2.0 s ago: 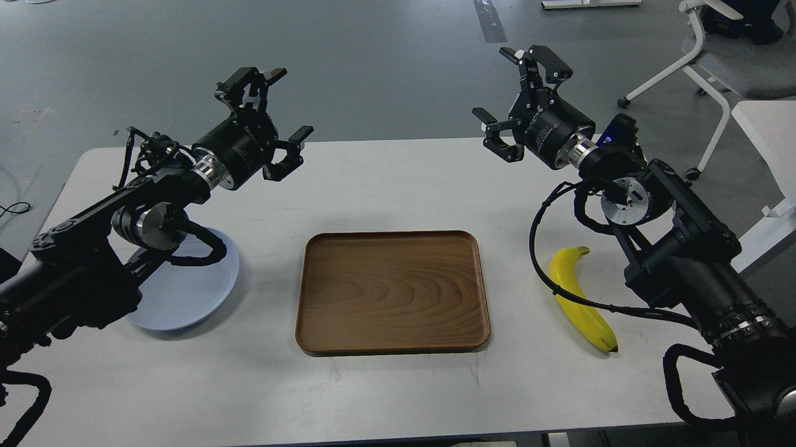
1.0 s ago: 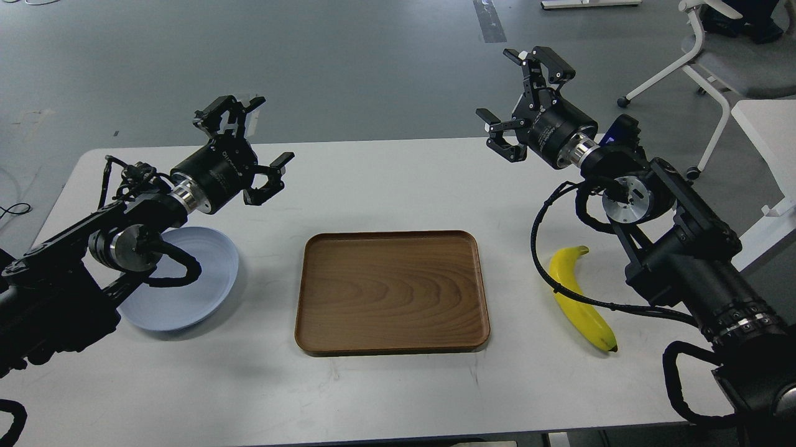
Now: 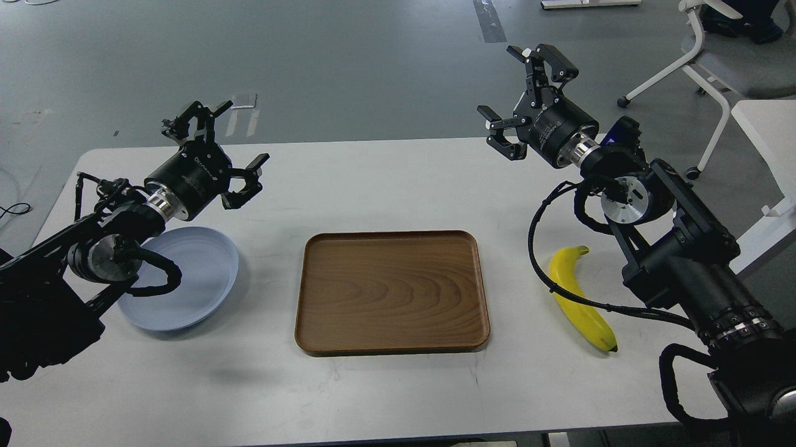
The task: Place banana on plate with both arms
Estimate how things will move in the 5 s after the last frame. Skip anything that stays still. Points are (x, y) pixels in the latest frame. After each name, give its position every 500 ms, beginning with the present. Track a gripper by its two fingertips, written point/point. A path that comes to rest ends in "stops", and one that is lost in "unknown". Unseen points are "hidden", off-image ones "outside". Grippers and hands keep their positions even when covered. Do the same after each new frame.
light blue plate: (180, 278) (180, 278) (180, 278) (180, 278) (180, 278) (181, 278) (185, 278) (189, 268) (250, 209) (367, 240) (409, 271)
robot's left gripper: (224, 102)/(260, 149) (225, 103)/(260, 150) (210, 80)/(194, 111) (113, 255)/(63, 255) (125, 264)/(85, 268) (129, 268)/(126, 268) (132, 266)/(132, 266) (135, 249)/(135, 249) (211, 180)/(211, 180) (336, 200)/(336, 200) (373, 230)/(373, 230)
robot's right gripper: (514, 47)/(484, 101) (510, 54)/(480, 108) (513, 67)/(482, 119) (512, 60)/(480, 114) (516, 69)/(485, 122) (515, 72)/(484, 125) (514, 75)/(484, 127) (516, 73)/(485, 125) (518, 70)/(488, 123) (518, 70)/(488, 123) (525, 65)/(494, 119)

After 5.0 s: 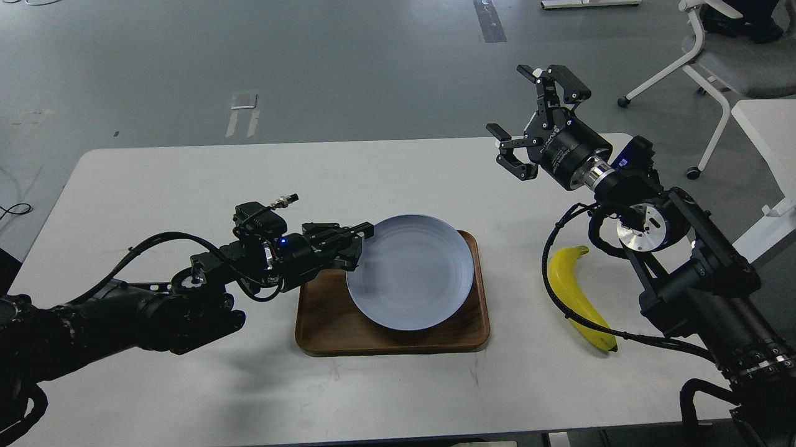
light blue plate: (410, 272) (397, 286) stops
yellow banana: (578, 300) (578, 300) (578, 300) (578, 300) (578, 300) (577, 300) (535, 277) (431, 275) (415, 277) (407, 275) (402, 276)
robot's left gripper: (372, 230)/(372, 230) (373, 252)/(346, 237) (364, 165)/(330, 166) (304, 48)/(304, 95) (282, 55)/(284, 101) (283, 75)/(283, 119) (282, 85)/(283, 128) (279, 86)/(279, 129) (277, 88)/(277, 131) (272, 87)/(272, 130) (270, 92)/(270, 134)
robot's right gripper: (525, 65)/(494, 119) (524, 64)/(493, 118) (543, 53)/(522, 110) (566, 203)/(609, 208) (556, 272)/(597, 271) (568, 296)/(568, 296) (516, 241)/(516, 241) (414, 273)/(414, 273) (404, 281)/(404, 281) (409, 278)/(409, 278) (380, 282)/(420, 265)

